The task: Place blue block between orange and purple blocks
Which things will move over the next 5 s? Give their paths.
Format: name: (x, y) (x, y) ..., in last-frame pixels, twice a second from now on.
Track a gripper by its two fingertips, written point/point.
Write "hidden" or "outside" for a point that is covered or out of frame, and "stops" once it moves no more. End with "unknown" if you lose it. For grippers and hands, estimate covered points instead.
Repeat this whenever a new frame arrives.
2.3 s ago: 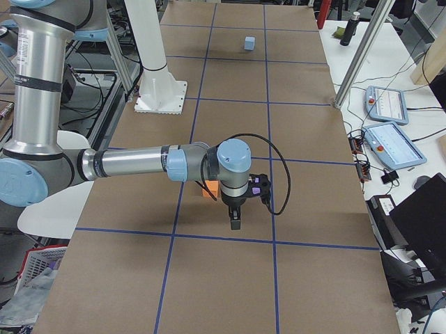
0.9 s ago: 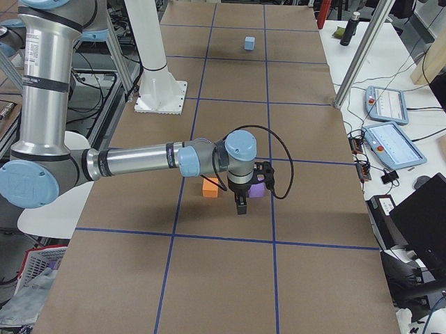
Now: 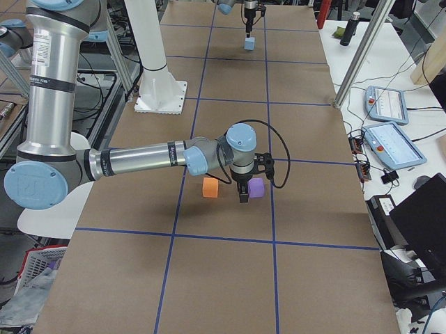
light blue block: (249, 43) (249, 43) (250, 47) (250, 54) (250, 62) (246, 75) (241, 89) (238, 98) stops
robot's left gripper: (250, 34)/(247, 40) (250, 40)/(248, 46) (251, 43)/(249, 48) (253, 46)/(252, 49) (250, 63)/(250, 67) (246, 84)/(246, 88) (241, 95)/(241, 100) (240, 92)/(240, 101) (250, 72)/(249, 79) (258, 38)/(253, 44) (262, 6)/(256, 12)
robot's right gripper: (241, 179)/(243, 199) (241, 179)/(243, 199) (241, 179)/(243, 200) (241, 178)/(243, 199) (244, 172)/(246, 193) (246, 168)/(248, 188) (246, 167)/(248, 188) (246, 165)/(248, 184) (250, 146)/(254, 164) (250, 116)/(253, 132) (242, 94)/(244, 108)

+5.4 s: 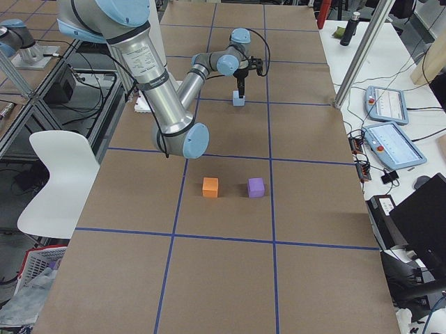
light blue block: (238, 98) (238, 98) (238, 98) (238, 98) (246, 107) (257, 119) (250, 142) (242, 166) (235, 185) (234, 186) hidden
robot's right gripper: (240, 85)/(241, 98) (239, 87)/(240, 97) (237, 94)/(239, 104) (238, 98)/(239, 105) (243, 101)/(244, 108) (256, 116)/(257, 125) (246, 158)/(246, 168) (236, 177)/(235, 188) (234, 181)/(234, 192) (234, 178)/(234, 194) (238, 176)/(239, 194)

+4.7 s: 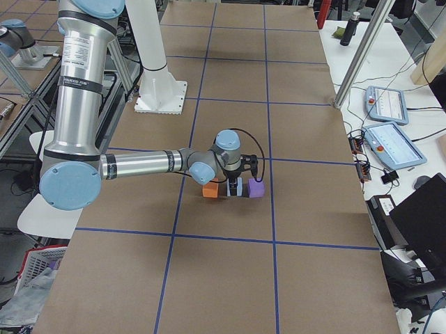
robot's right gripper: (235, 177)/(235, 194) (239, 177)/(242, 196) (227, 197)/(231, 219) stops

